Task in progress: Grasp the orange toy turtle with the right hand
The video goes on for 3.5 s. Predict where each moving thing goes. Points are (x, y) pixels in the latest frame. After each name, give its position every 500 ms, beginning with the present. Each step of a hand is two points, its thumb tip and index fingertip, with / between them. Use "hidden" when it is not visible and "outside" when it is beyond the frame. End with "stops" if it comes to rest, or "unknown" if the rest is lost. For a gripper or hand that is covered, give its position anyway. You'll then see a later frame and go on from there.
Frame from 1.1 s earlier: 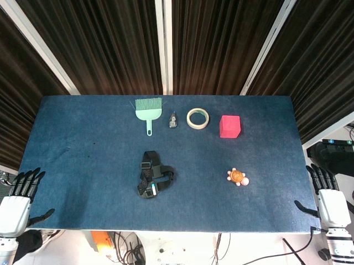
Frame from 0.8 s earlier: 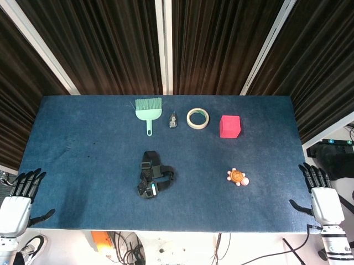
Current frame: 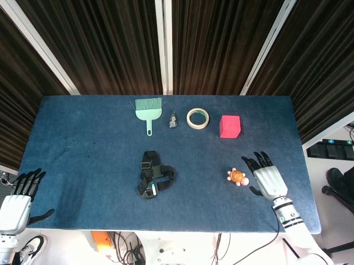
right hand: (250, 187)/(242, 157) (244, 185)/(235, 160) (241, 184)/(233, 164) (239, 183)/(233, 169) (240, 184)/(232, 164) (243, 186)/(233, 161) (240, 183)/(236, 169) (241, 181)/(237, 168)

